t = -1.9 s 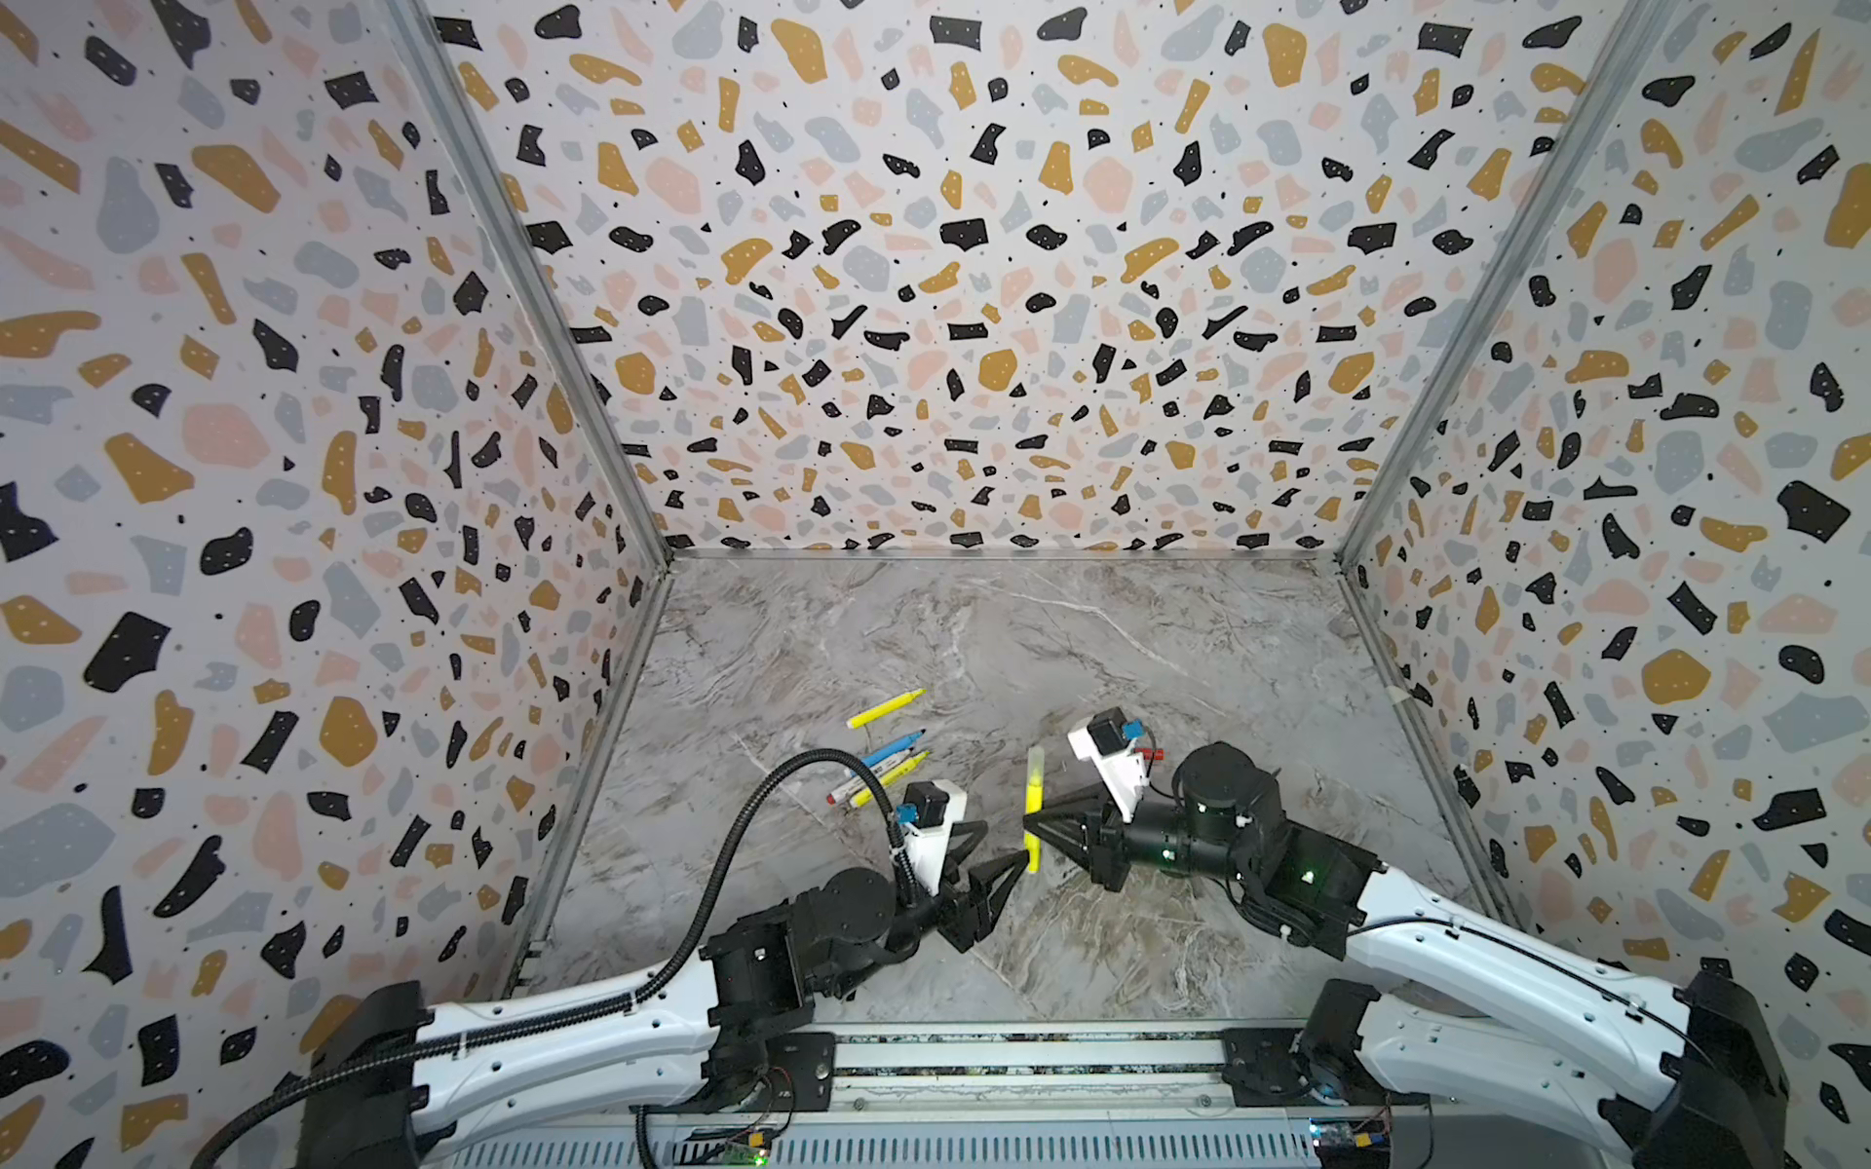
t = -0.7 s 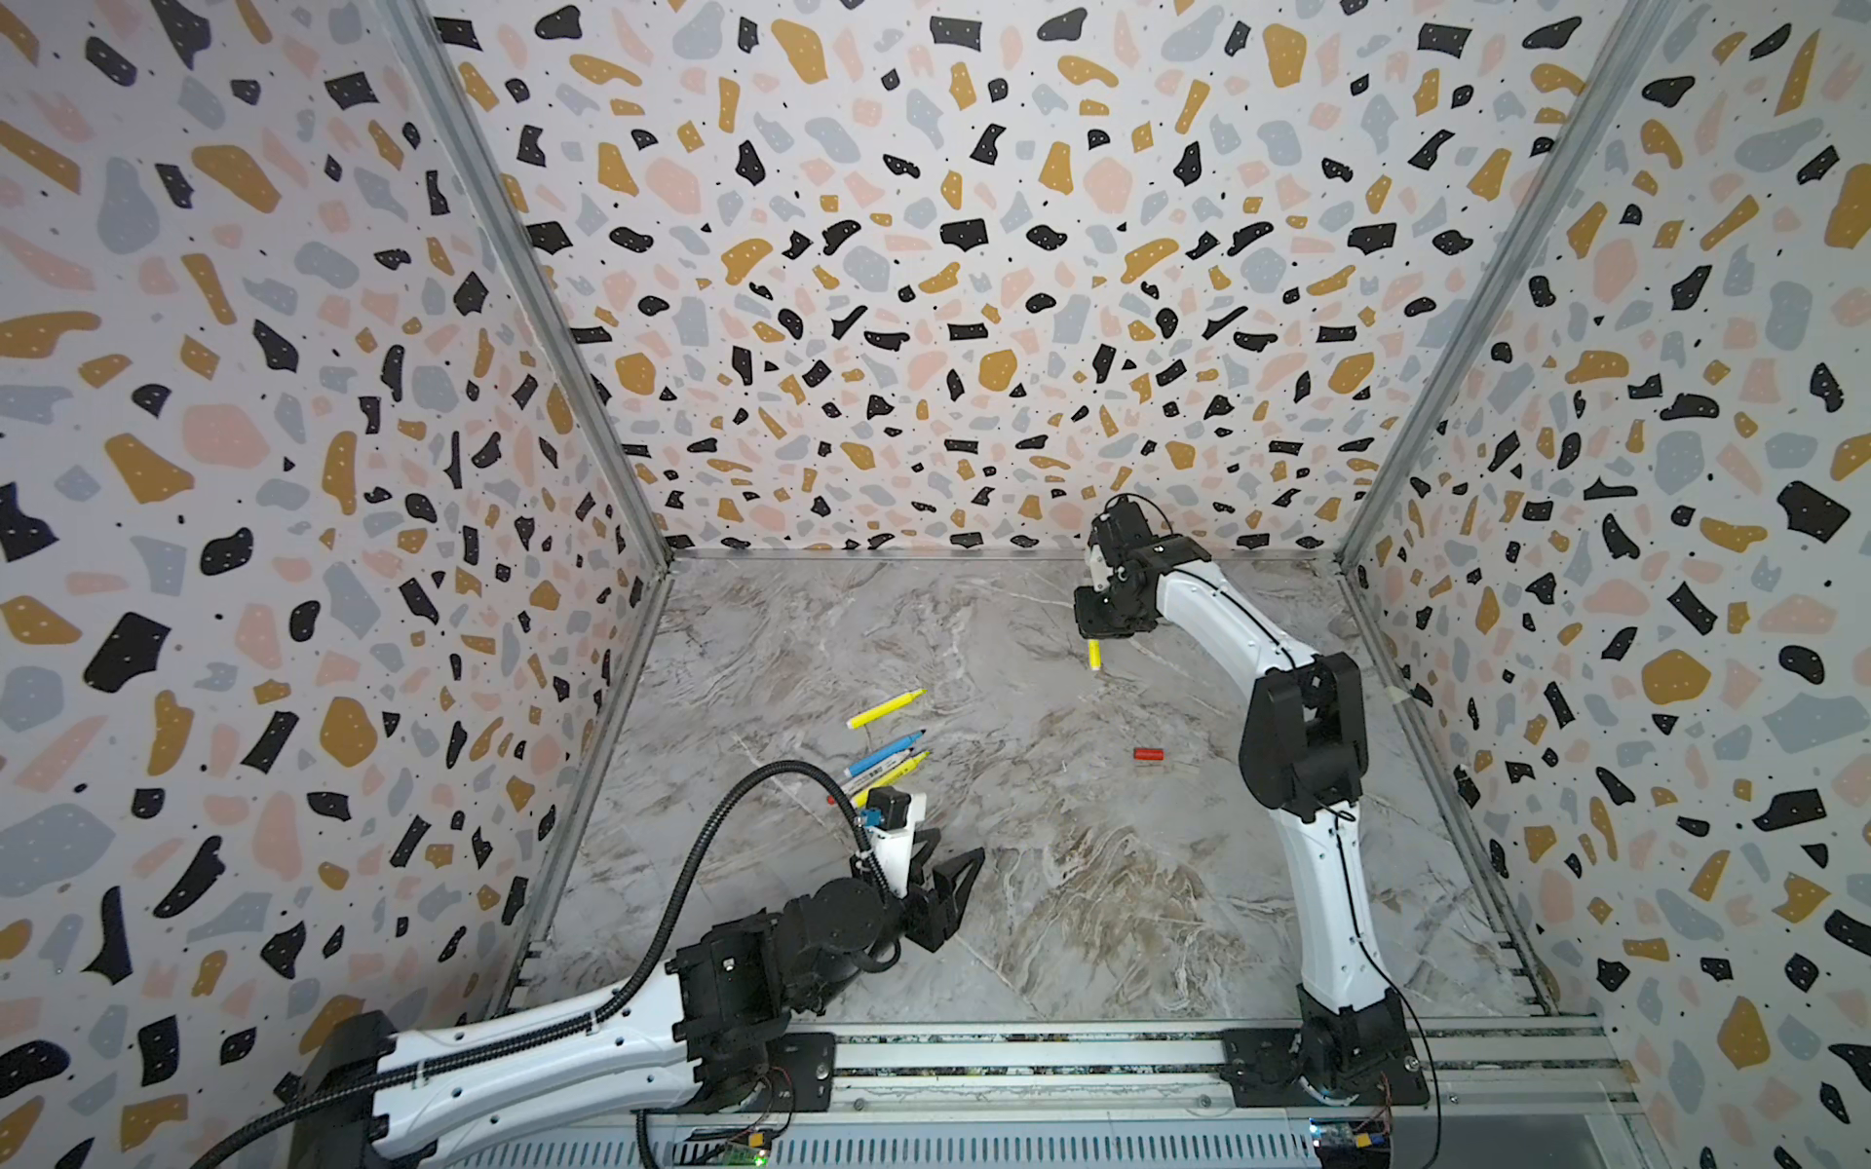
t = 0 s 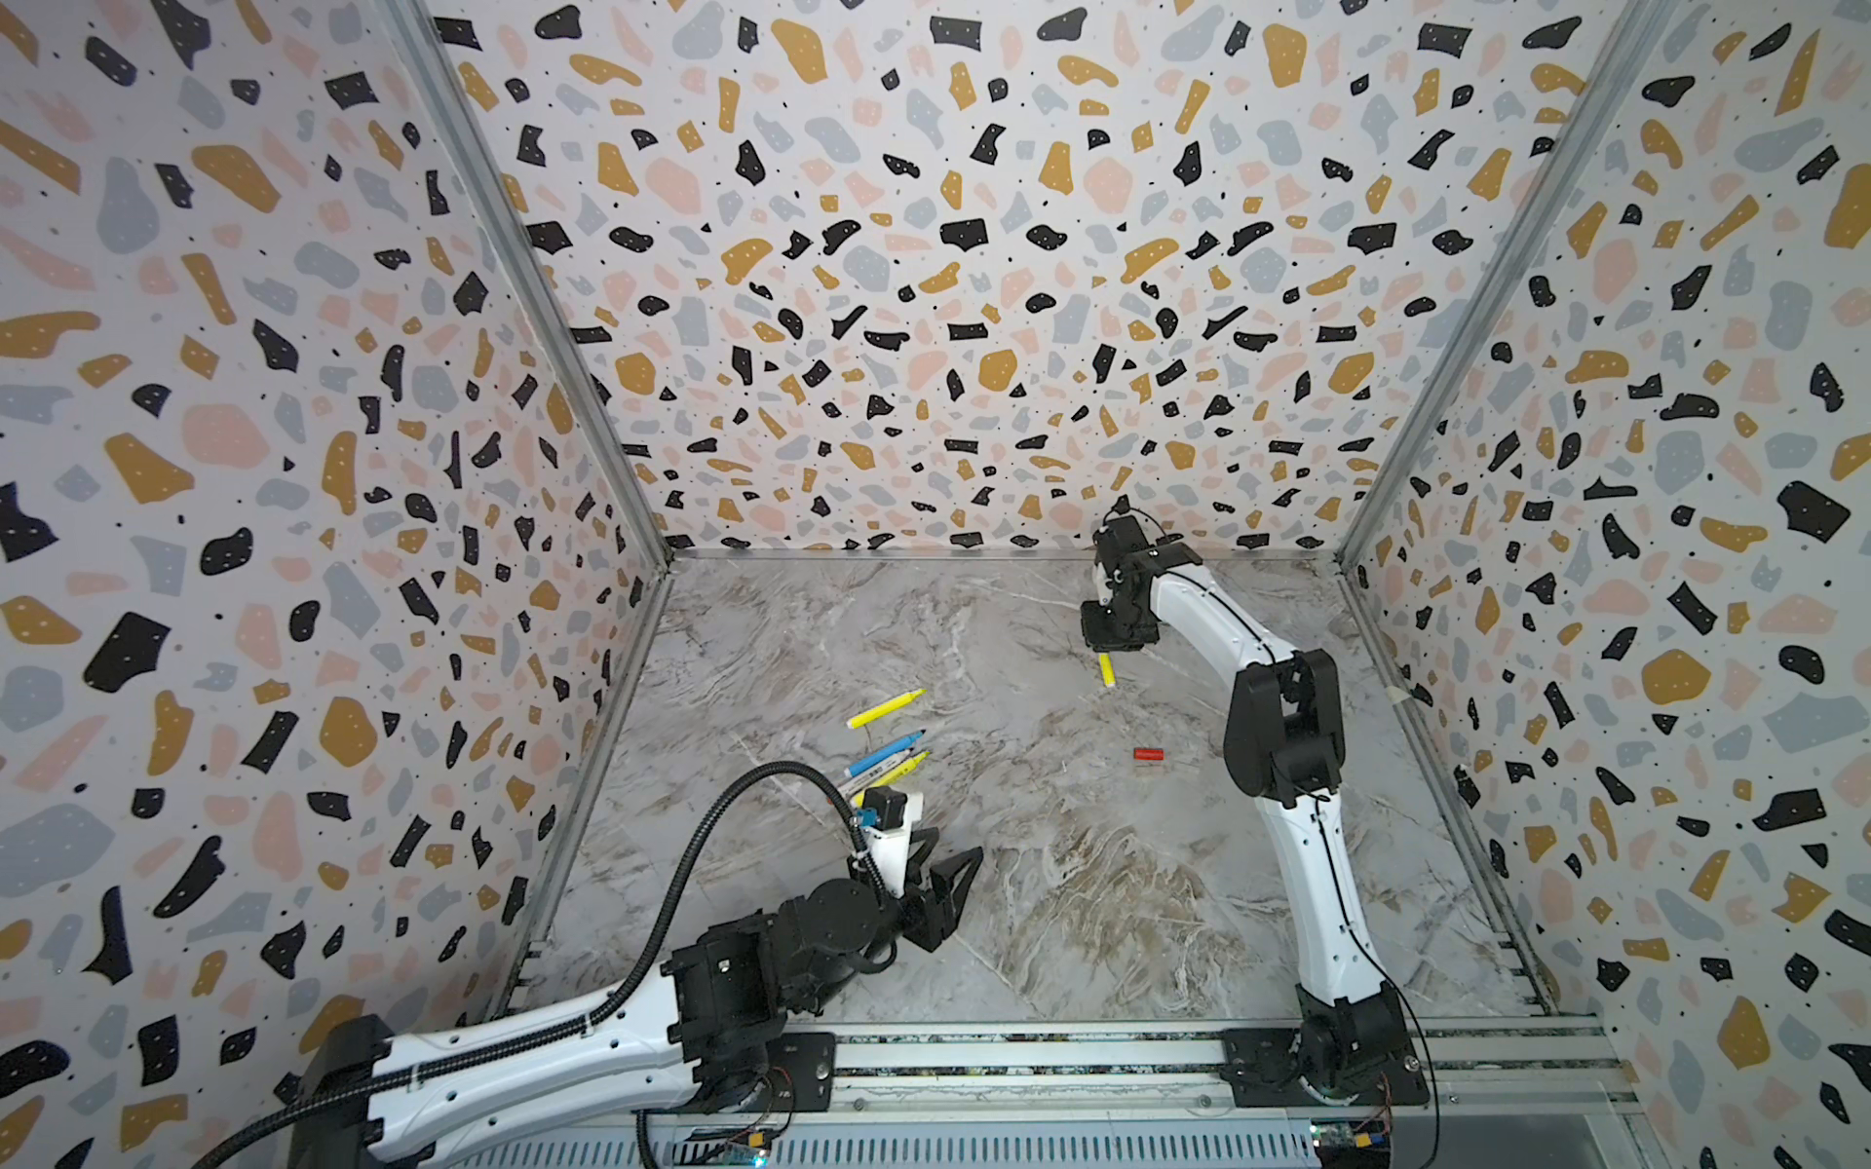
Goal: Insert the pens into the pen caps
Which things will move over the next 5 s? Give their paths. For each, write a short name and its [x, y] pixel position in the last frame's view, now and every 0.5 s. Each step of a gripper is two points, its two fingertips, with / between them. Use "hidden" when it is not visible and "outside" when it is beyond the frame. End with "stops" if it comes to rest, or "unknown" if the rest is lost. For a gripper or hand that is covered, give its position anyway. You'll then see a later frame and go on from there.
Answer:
yellow highlighter: [889, 777] [889, 777] [889, 777] [889, 777] [889, 777] hidden hidden hidden hidden hidden [953, 807]
robot's left gripper: [941, 834]/[980, 853] [936, 834]/[977, 854] [928, 814]/[972, 830] [894, 783]/[936, 789] [879, 768]/[919, 772] [878, 771]/[915, 774] [880, 773]/[916, 776] [882, 772]/[916, 776] [884, 774]/[917, 778] [910, 788]/[931, 794] [947, 813]/[955, 816]
robot's right gripper: [1095, 645]/[1109, 644] [1097, 629]/[1119, 628] [1118, 665]/[1148, 660] [1168, 714]/[1203, 709] [1227, 739]/[1281, 737] stops

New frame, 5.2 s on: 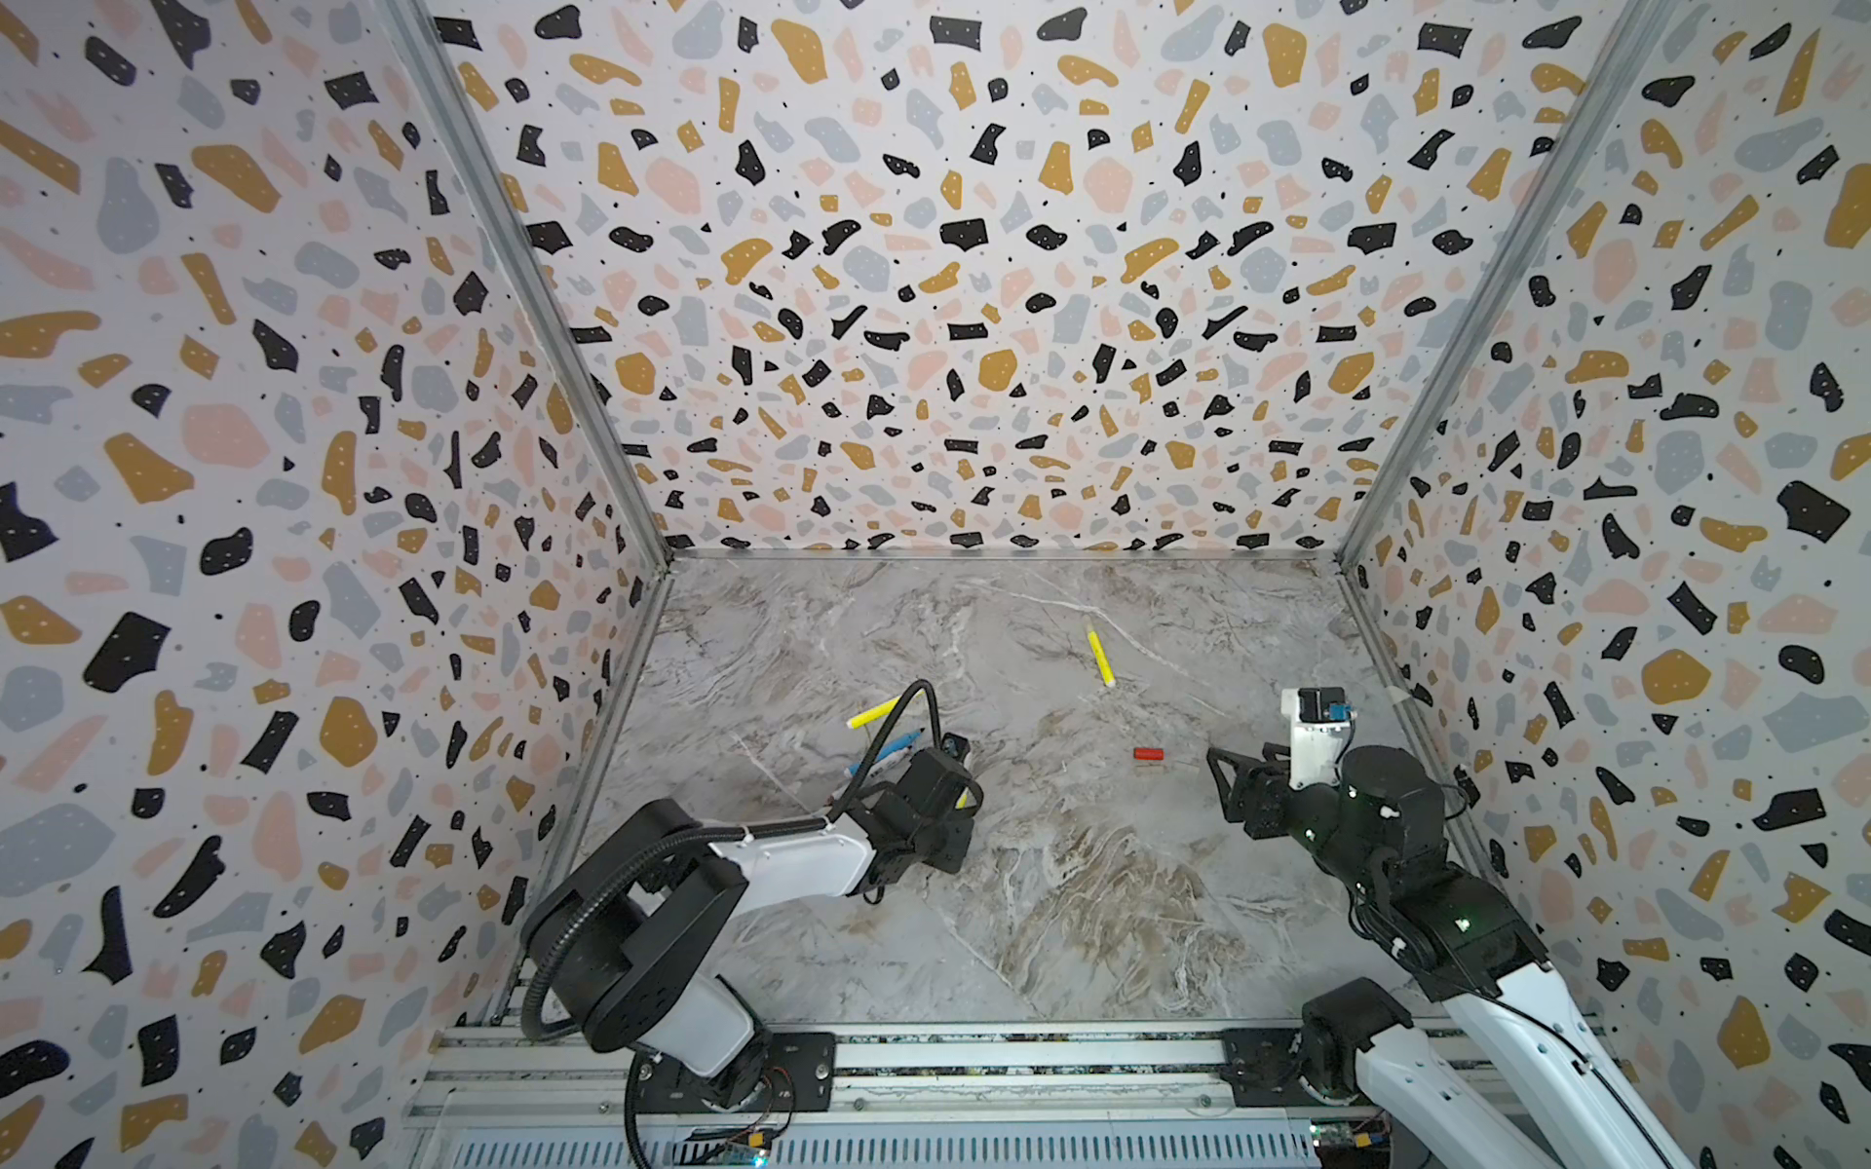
yellow highlighter: [953, 807] [953, 833] [965, 837] [983, 836] [1000, 837] [1007, 848] [1018, 857] stops
robot's left gripper: [948, 824]/[955, 827] [947, 847]/[954, 850] [965, 845]/[972, 847] [978, 847]/[985, 849] [998, 844]/[1004, 847] [1006, 853]/[1012, 856] [1016, 866]/[1022, 871] [1019, 860]/[1038, 873] [1024, 867]/[1043, 880] stops
robot's right gripper: [1210, 753]/[1263, 749] [1203, 757]/[1254, 752] [1165, 774]/[1211, 765] [1099, 835]/[1131, 820] [1054, 837]/[1072, 822] [1031, 828]/[1041, 814] [1012, 840]/[1020, 828] stops

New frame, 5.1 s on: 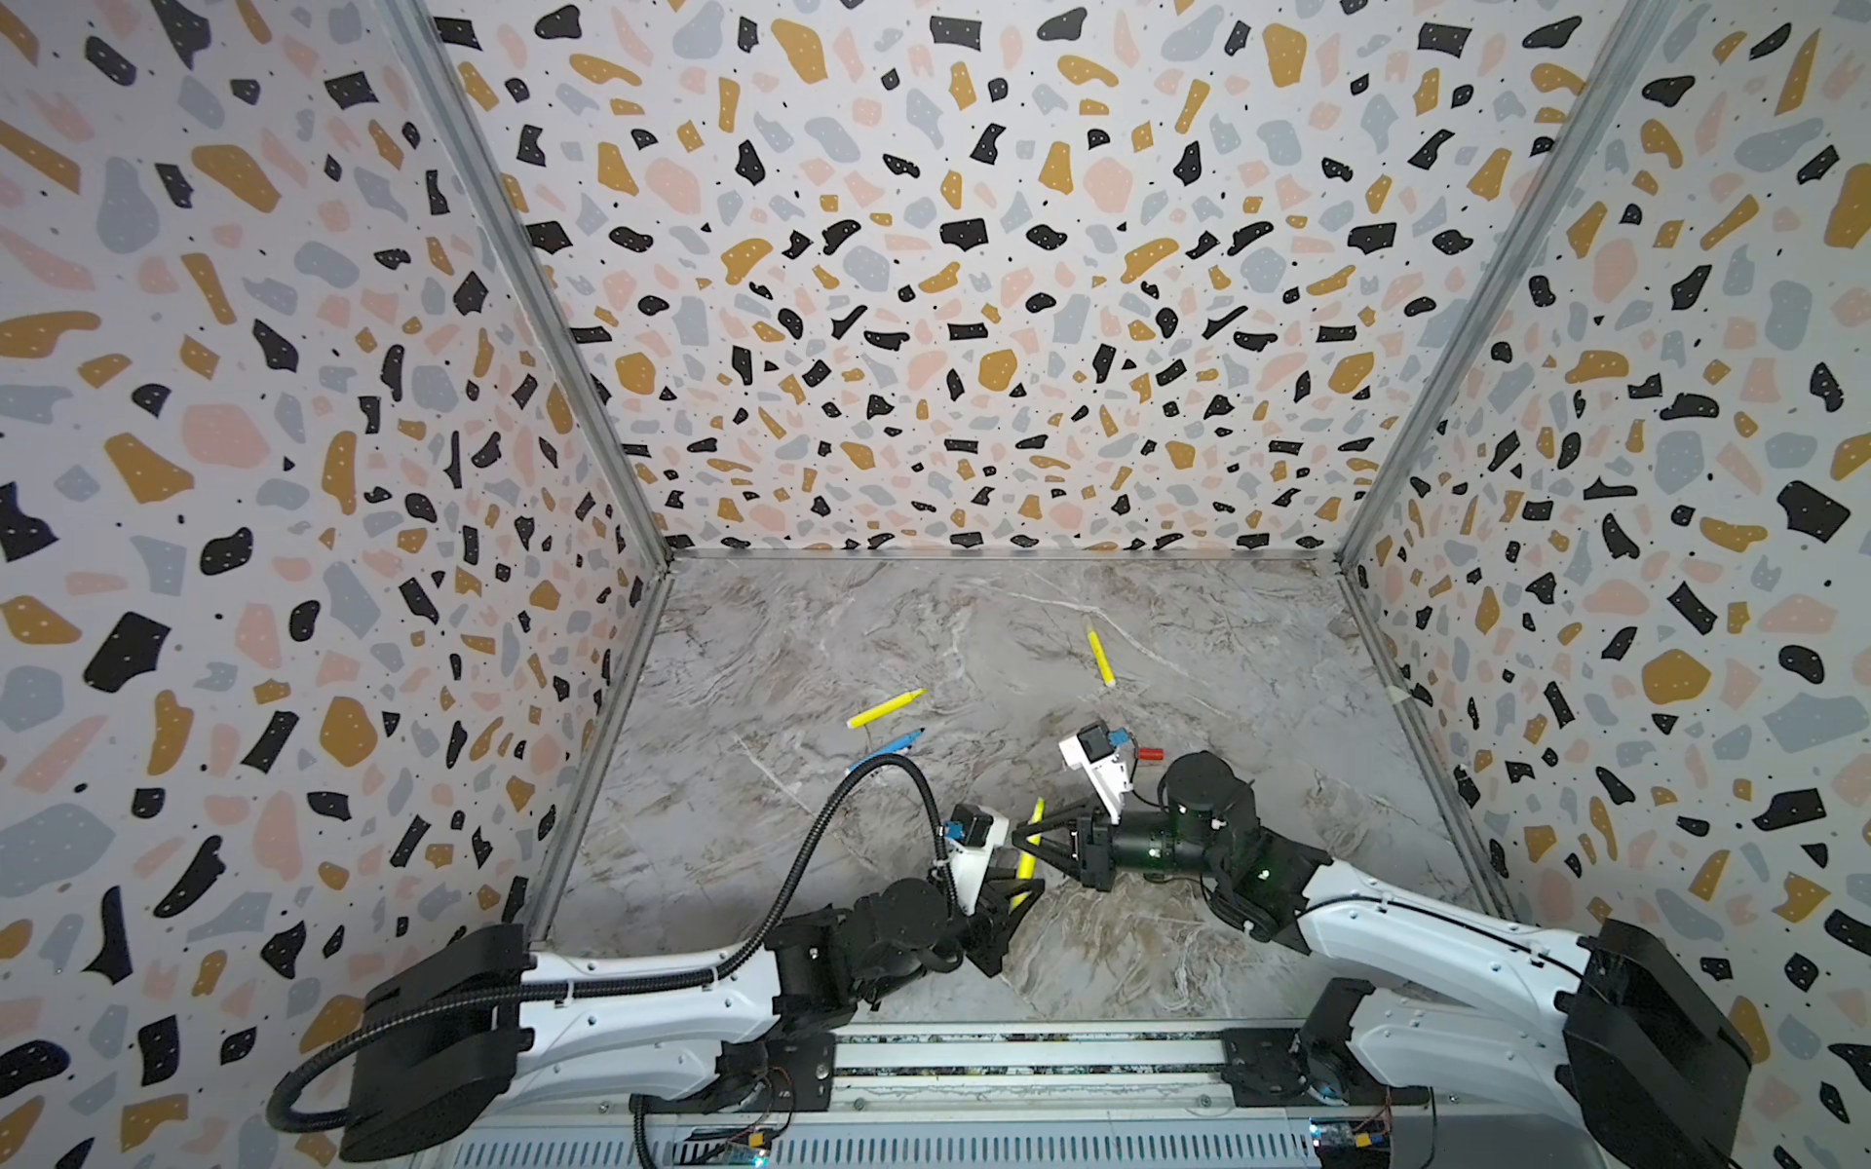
yellow highlighter: [1026, 856] [1003, 848] [993, 857] [979, 862] [976, 862] [973, 859] [972, 859] [964, 858] stops
robot's left gripper: [1032, 876]/[1039, 882] [1014, 869]/[1022, 873] [999, 880]/[1007, 884] [987, 885]/[995, 889] [984, 884]/[991, 889] [983, 882]/[990, 886] [982, 881]/[989, 886] stops
robot's right gripper: [1014, 839]/[1017, 834] [1053, 812]/[1076, 796] [1133, 747]/[1172, 753] [1132, 743]/[1174, 747] [1125, 760]/[1167, 763] [1117, 765]/[1156, 768] [1067, 793]/[1105, 792] [1052, 783]/[1088, 779] [1053, 773]/[1091, 769] [1053, 790]/[1091, 786] [1014, 807]/[1050, 801]

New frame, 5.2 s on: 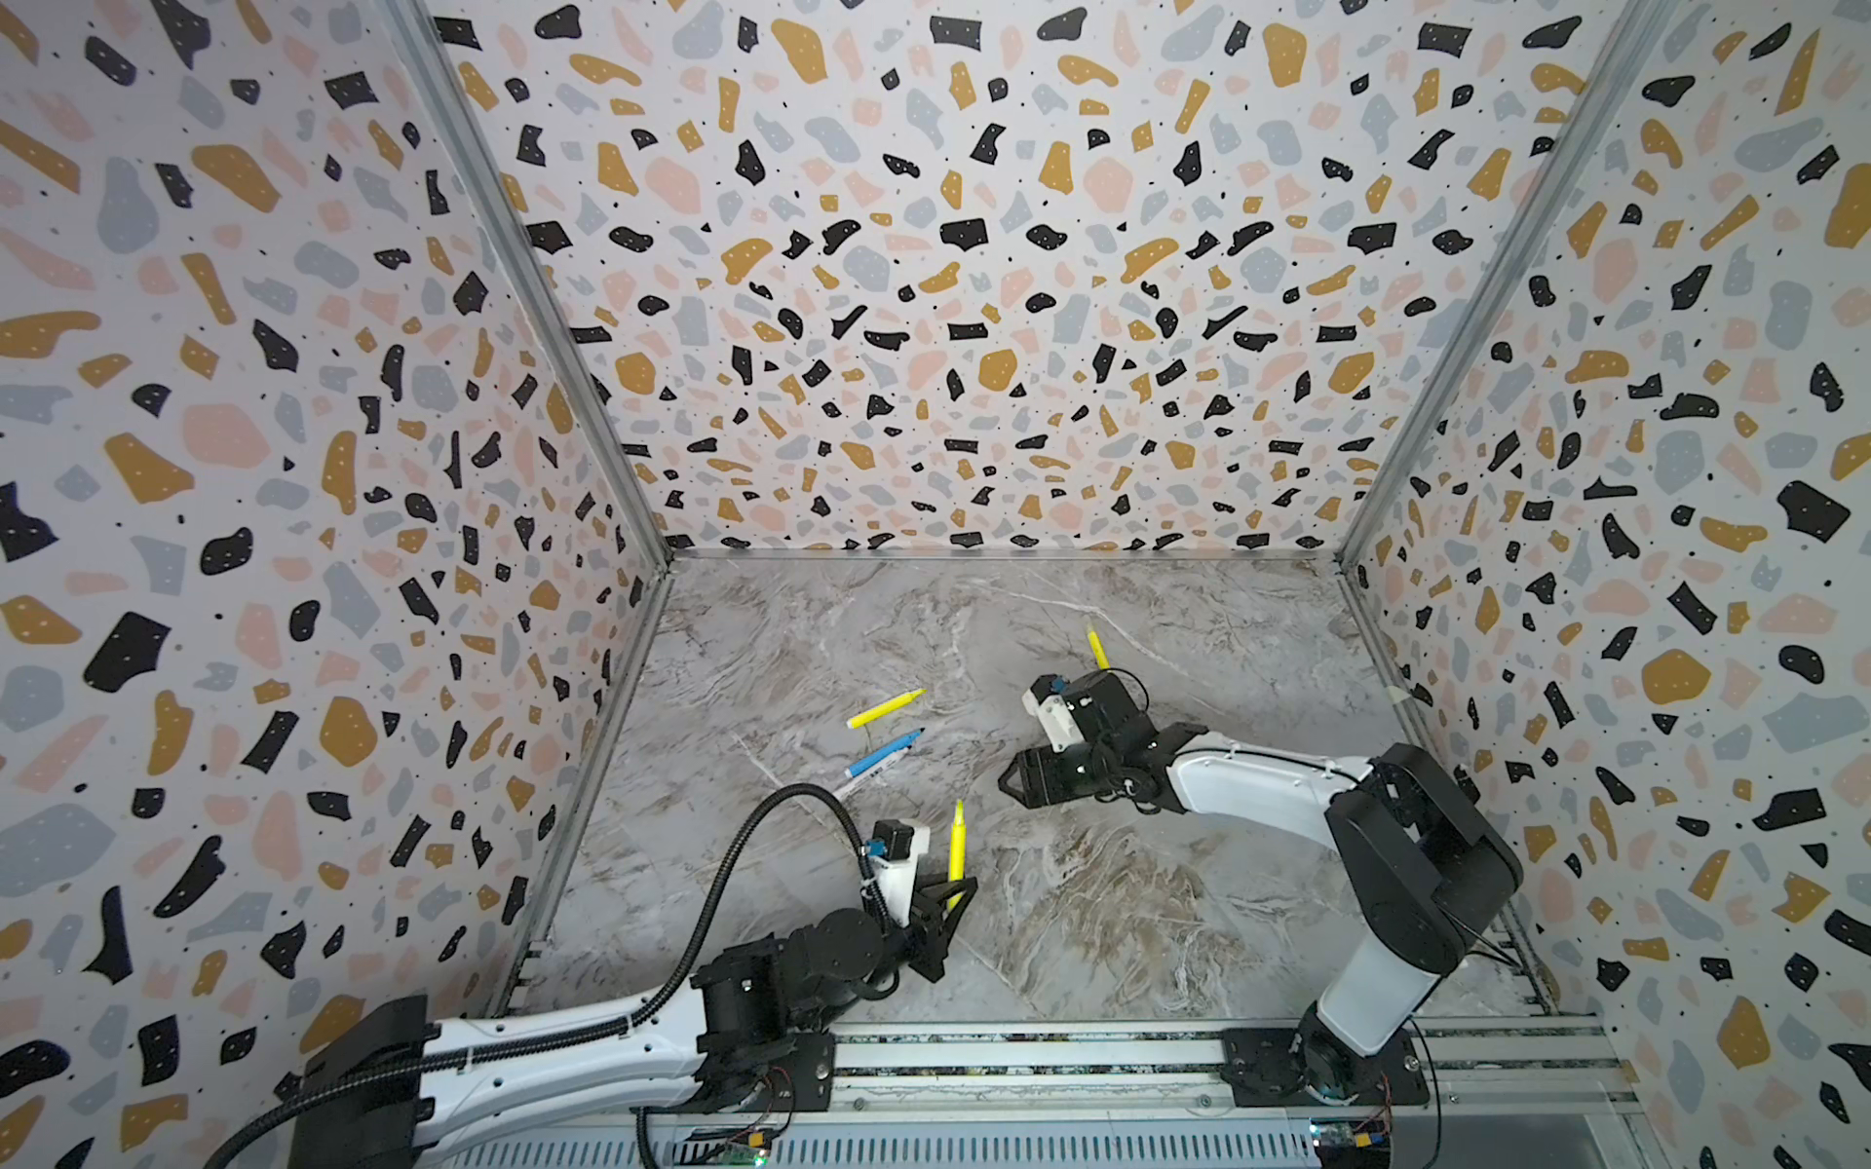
robot's right gripper: [1001, 784]/[1038, 776] [1028, 757]/[1066, 751] [1037, 768]/[1074, 761] [1049, 793]/[1087, 786] [1037, 813]/[1074, 803] [1029, 822]/[1066, 810] [1035, 755]/[1073, 745] [1056, 780]/[1085, 771] [1050, 791]/[1075, 783] [1048, 787]/[1067, 781] [1047, 788]/[1056, 785]

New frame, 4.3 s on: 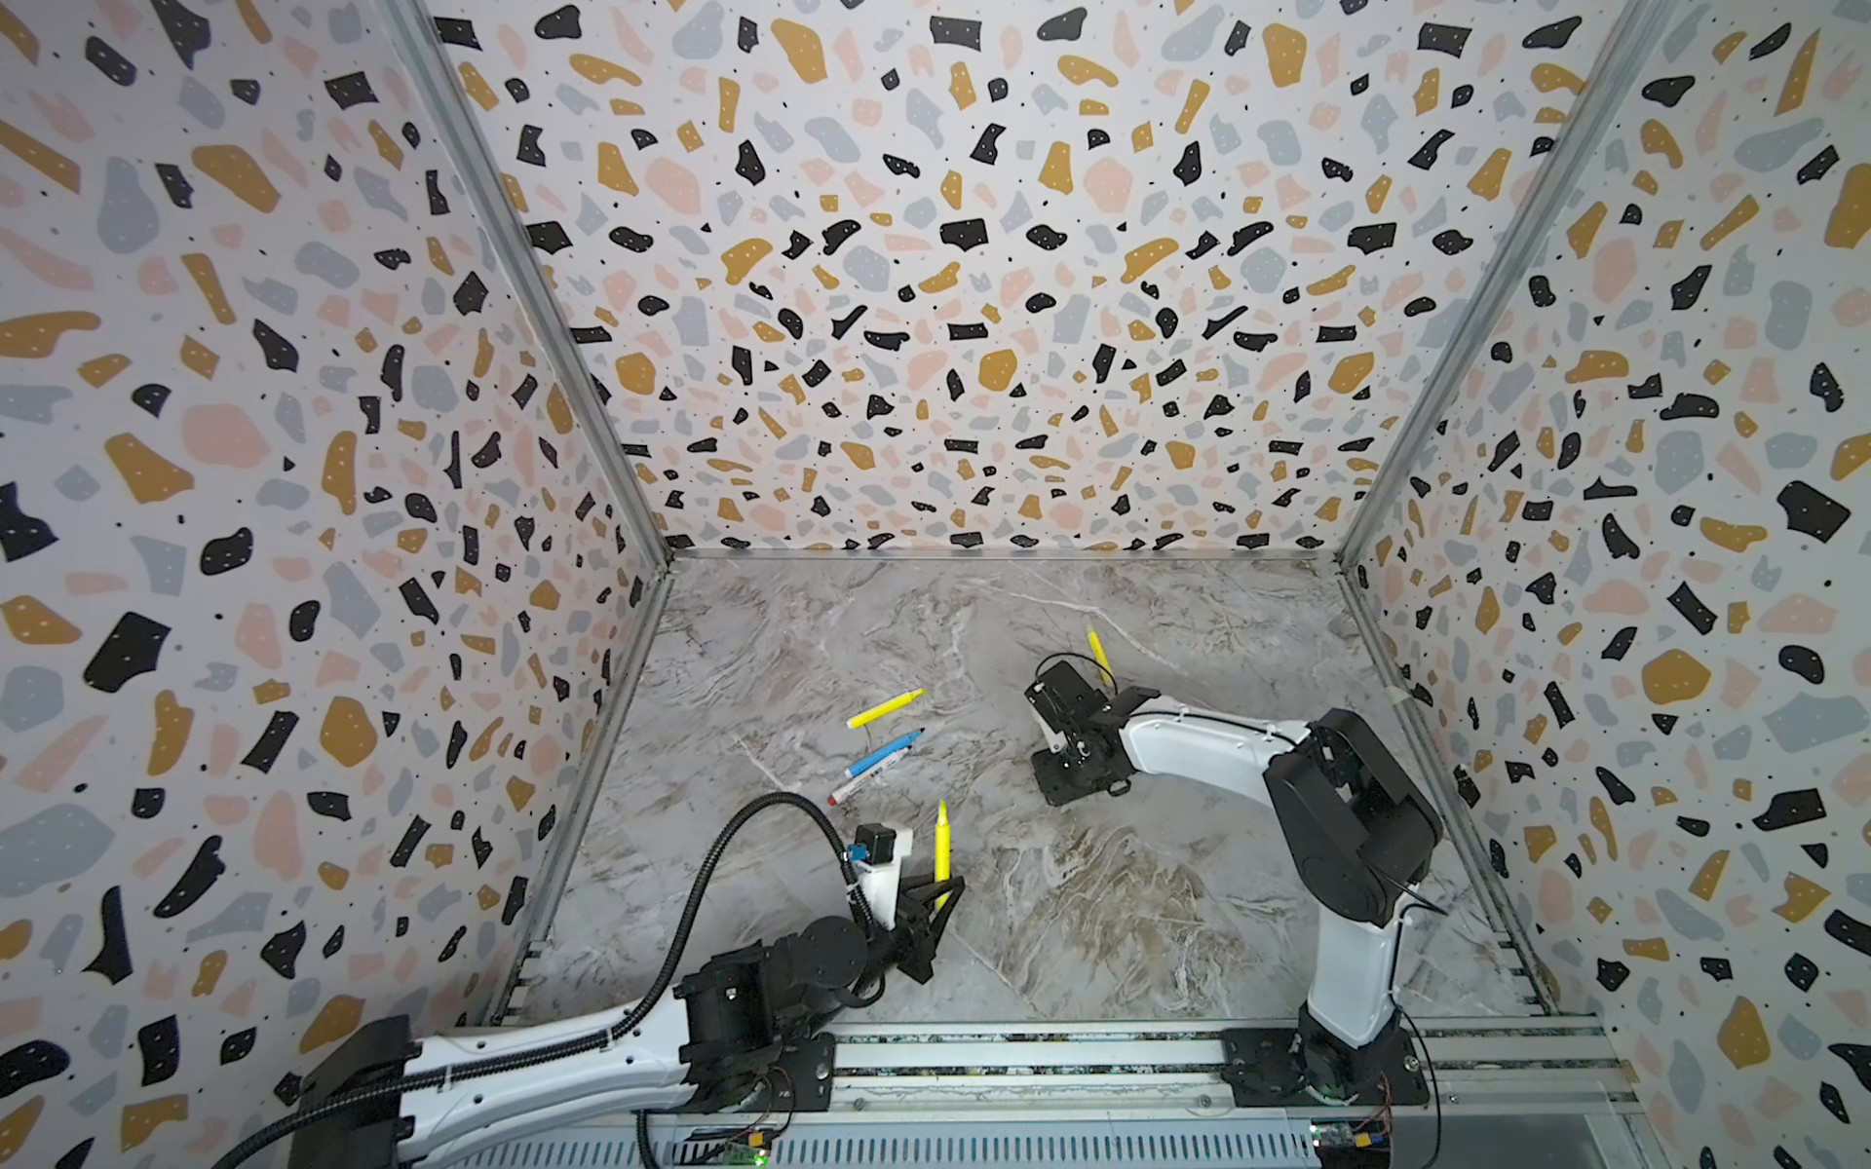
yellow highlighter: [941, 856] [950, 860] [958, 864] [995, 873] [1015, 871] [1017, 871] [1017, 871] [1015, 873] [1014, 879] [1010, 866] [1009, 864]
clear pen cap: hidden hidden [1073, 728] [1069, 746] [1050, 771] [1030, 784] [1021, 793] [1018, 809] [1015, 824] [1010, 811] [1009, 811]
robot's left gripper: [954, 879]/[961, 882] [953, 878]/[961, 882] [956, 882]/[964, 886] [1011, 898]/[1019, 903] [1027, 895]/[1034, 900] stops
robot's right gripper: [1047, 789]/[1070, 782] [1052, 786]/[1060, 783] [1040, 758]/[1047, 756] [1070, 734]/[1073, 733] [1049, 749]/[1050, 747] [1026, 768]/[1027, 766] [1016, 776]/[1017, 774] [1013, 795]/[1014, 792] [1015, 814]/[1016, 811] [1011, 848]/[1015, 833] [1004, 771]/[1021, 751]

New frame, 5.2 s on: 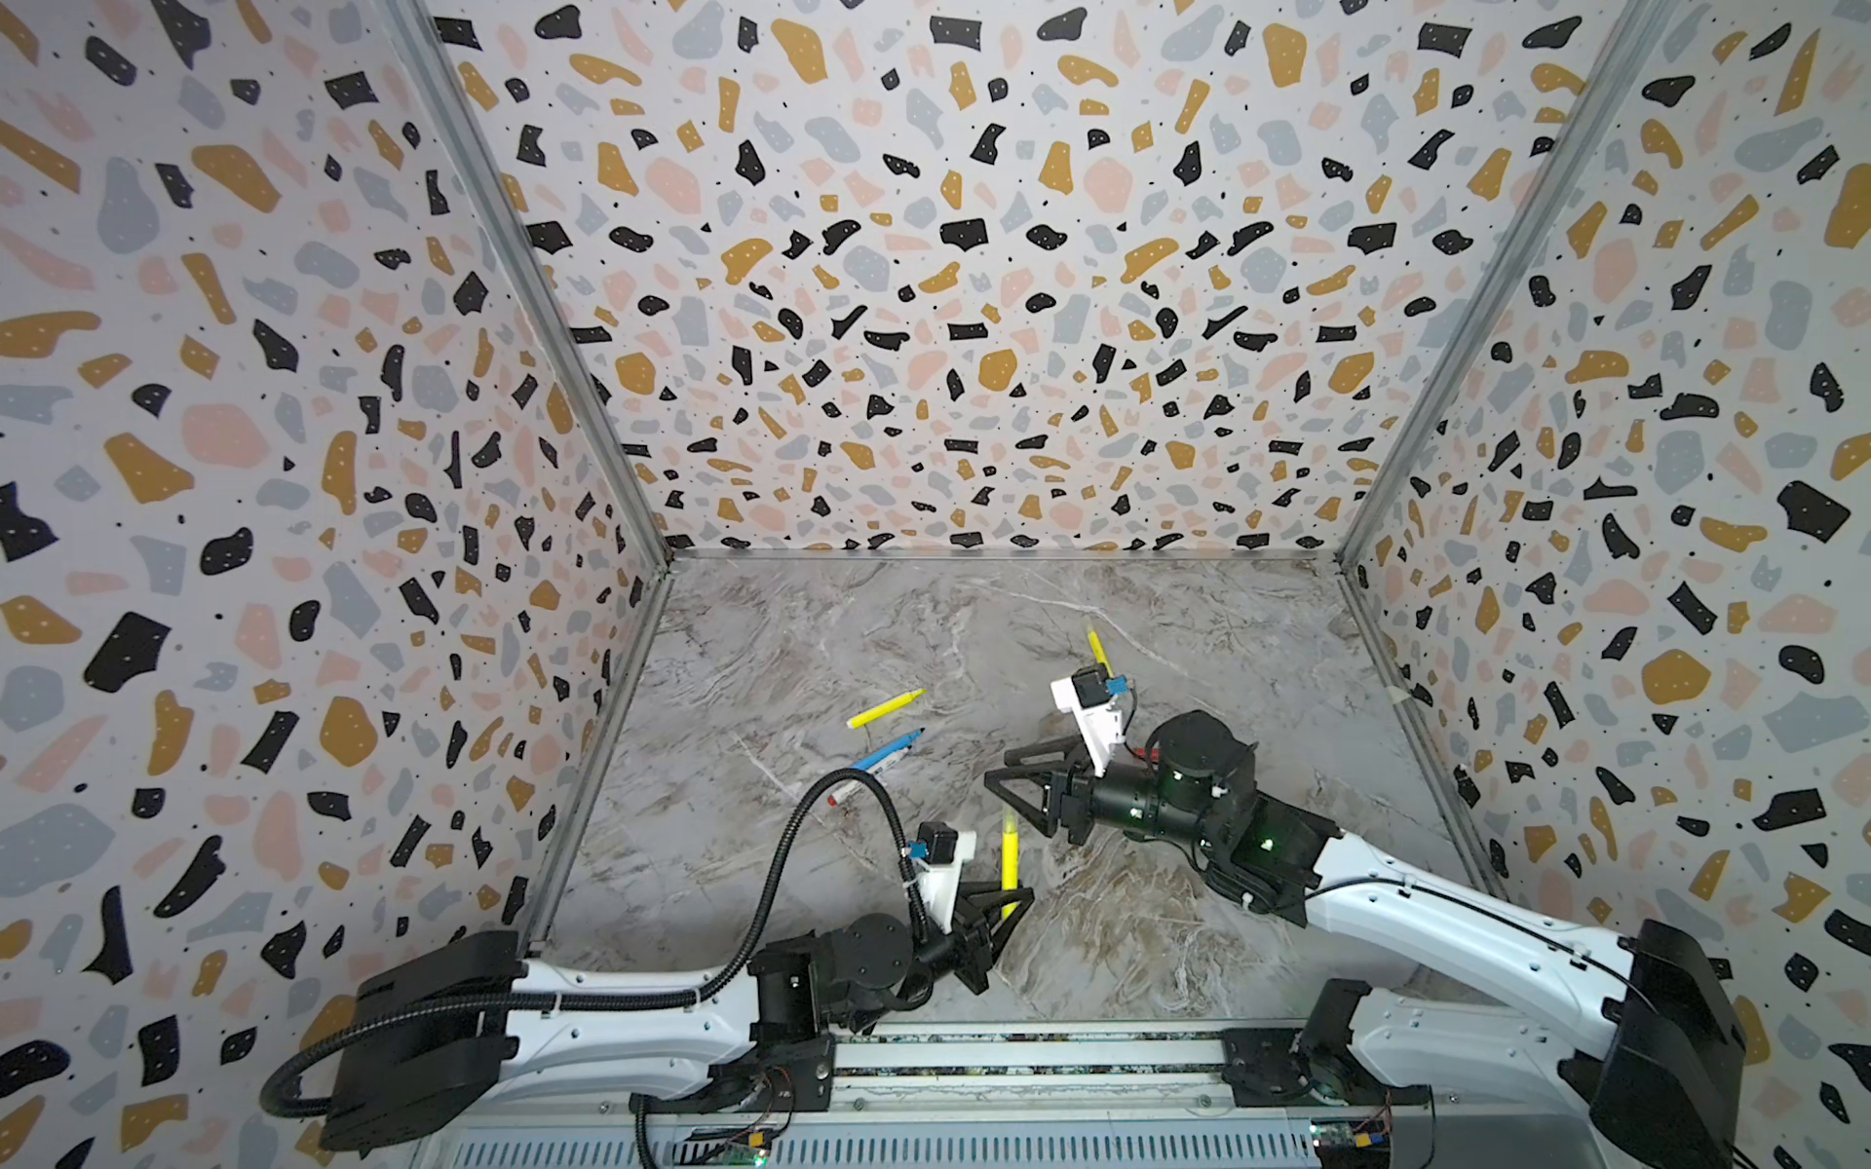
yellow highlighter: [1009, 865] [1000, 879] [992, 892] [984, 902] [976, 900] [974, 890] [965, 849] [980, 854] [985, 856] [996, 836] [1038, 757]
clear pen cap: [1009, 812] [1001, 827] [994, 842] [987, 852] [982, 848] [974, 836] [957, 793] [972, 798] [979, 801] [991, 781] [1038, 704]
robot's left gripper: [1024, 889]/[1030, 894] [1023, 891]/[1030, 895] [1015, 898]/[1022, 903] [994, 915]/[1000, 921] [990, 912]/[997, 918] [991, 909]/[997, 915] [986, 861]/[992, 866] [1002, 870]/[1008, 876] [1007, 874]/[1013, 880] [1004, 871]/[1012, 880] [964, 859]/[1000, 876]
robot's right gripper: [986, 779]/[1004, 760] [978, 804]/[990, 792] [975, 817]/[981, 811] [961, 842]/[967, 836] [956, 842]/[962, 836] [956, 834]/[962, 828] [1011, 847]/[1027, 816] [997, 869]/[1013, 839] [981, 865]/[992, 843] [974, 862]/[978, 854] [1047, 740]/[1056, 737]

